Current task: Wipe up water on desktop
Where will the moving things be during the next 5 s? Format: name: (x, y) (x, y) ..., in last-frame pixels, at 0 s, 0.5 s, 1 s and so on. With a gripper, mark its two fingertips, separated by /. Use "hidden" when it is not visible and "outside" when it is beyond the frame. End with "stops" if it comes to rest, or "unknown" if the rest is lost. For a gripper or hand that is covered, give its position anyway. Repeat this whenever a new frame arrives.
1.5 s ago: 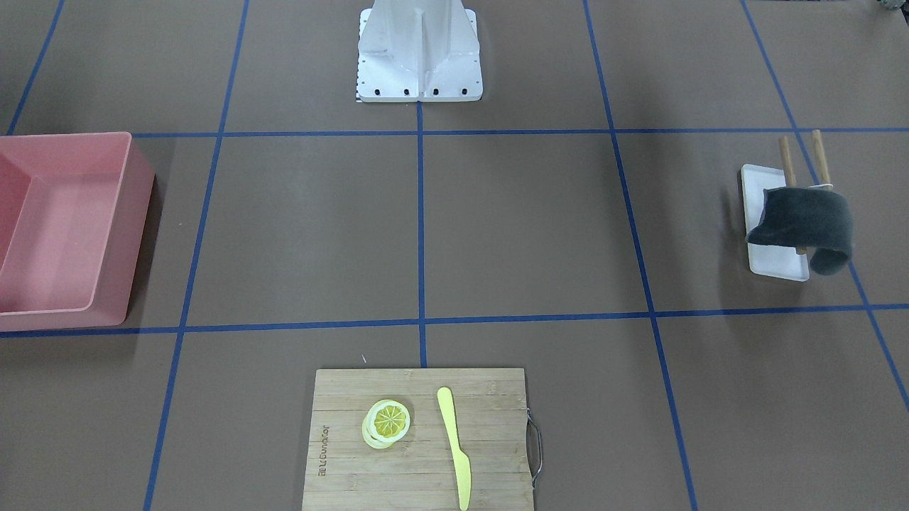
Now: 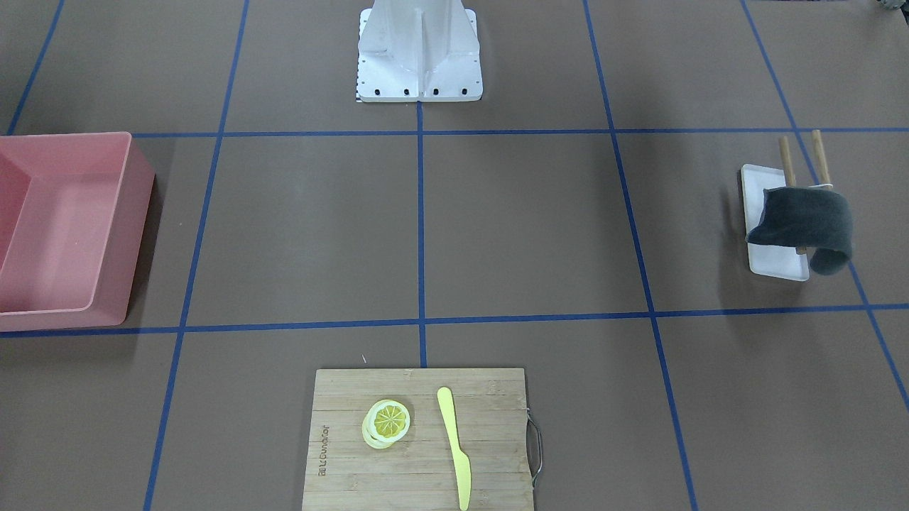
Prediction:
robot's left gripper: outside outside outside outside outside (889, 230)/(840, 220) (870, 235)/(836, 228) (858, 236)/(840, 232) (860, 235)/(839, 231) (853, 233)/(832, 227) (851, 233)/(830, 227)

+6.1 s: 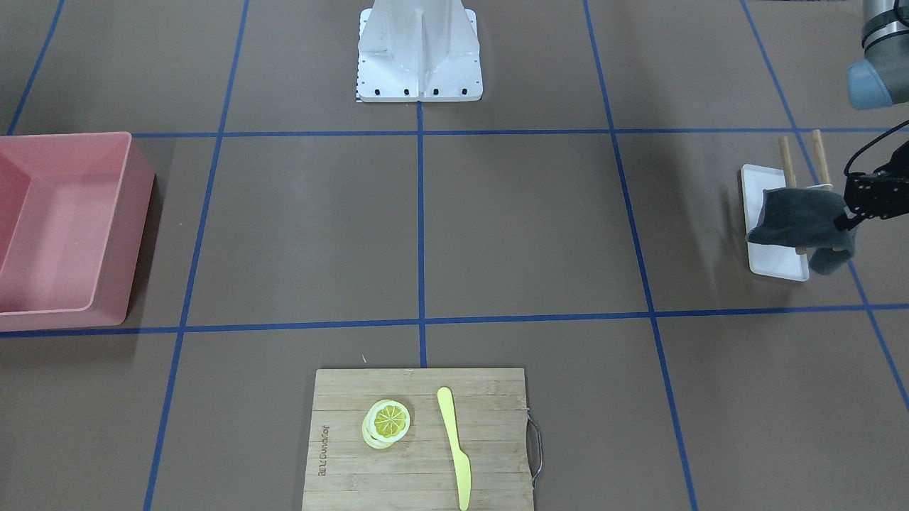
dark grey cloth: (805, 227) (800, 232) (794, 236) (784, 241) (762, 245) (718, 252) (625, 263) (531, 274) (466, 276) (426, 268) (386, 261)
robot's left gripper: (840, 230)/(839, 230) (832, 226)/(831, 226) (827, 234)/(826, 234) (818, 235)/(817, 235) (794, 241)/(793, 241) (756, 246)/(755, 246) (699, 250)/(698, 250) (581, 265)/(580, 266) (450, 279)/(449, 280) (406, 271)/(406, 272) (385, 255)/(385, 255)
robot's right gripper: outside outside outside outside outside outside (112, 241)/(48, 264) (248, 242)/(187, 263) (341, 241)/(280, 258) (370, 239)/(312, 255) (377, 242)/(318, 257)

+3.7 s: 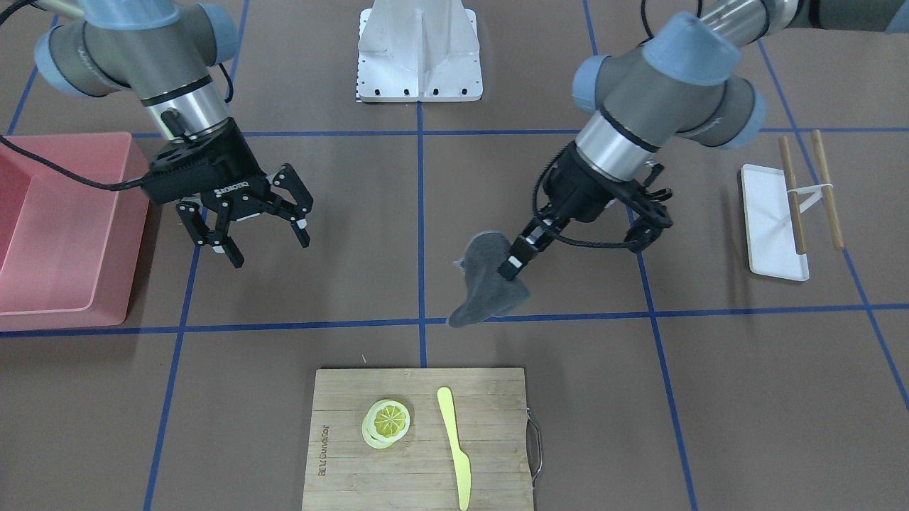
dark grey cloth: (487, 280) (447, 272) (407, 265) (367, 257) (370, 252) (376, 248) (382, 243) (387, 245) (393, 247) (379, 252) (364, 257)
robot's left gripper: (510, 276)/(509, 277) (425, 275)/(424, 276) (395, 265)/(394, 265) (381, 245)/(381, 245) (397, 230)/(396, 230) (404, 224)/(403, 225) (411, 229)/(411, 230) (427, 239)/(426, 240) (433, 243)/(433, 243) (450, 242)/(442, 250) (541, 237)/(513, 250)
robot's right gripper: (302, 245)/(241, 264) (358, 237)/(299, 253) (375, 242)/(317, 256) (376, 244)/(320, 258) (357, 256)/(339, 261) (348, 258)/(347, 258) stops

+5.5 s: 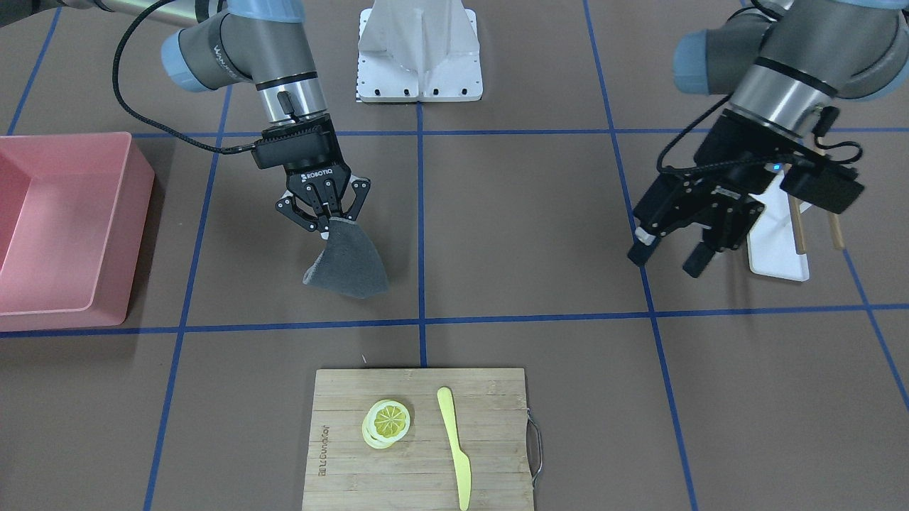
dark grey cloth: (348, 263) (348, 263) (348, 264) (341, 265) (329, 268) (284, 277) (233, 288) (232, 288) (322, 266) (327, 242) (296, 217)
robot's left gripper: (708, 280)/(653, 267) (877, 299)/(796, 280) outside outside outside outside stops
robot's right gripper: (344, 254)/(343, 254) (342, 254)/(341, 255) (340, 255)/(339, 255) (338, 252)/(337, 253) (309, 255)/(308, 255) (229, 267)/(227, 267) (118, 278)/(116, 278) (224, 291)/(223, 291) (342, 256)/(340, 256) (371, 240)/(370, 240) (296, 199)/(295, 199)

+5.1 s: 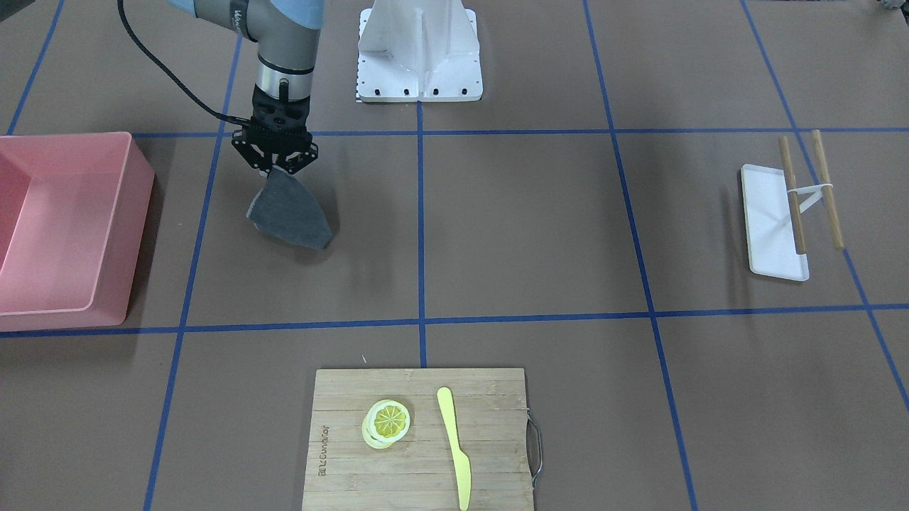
dark grey cloth: (288, 212) (238, 188) (280, 185) (346, 191) (303, 196) (207, 201) (112, 206) (37, 205) (15, 214) (30, 234) (45, 255)
robot's right gripper: (276, 189)/(275, 189) (215, 159)/(214, 159) (288, 161)/(287, 161) (368, 182)/(367, 182) (367, 176)/(366, 176) (285, 174)/(284, 174) (120, 179)/(119, 179) outside outside outside outside

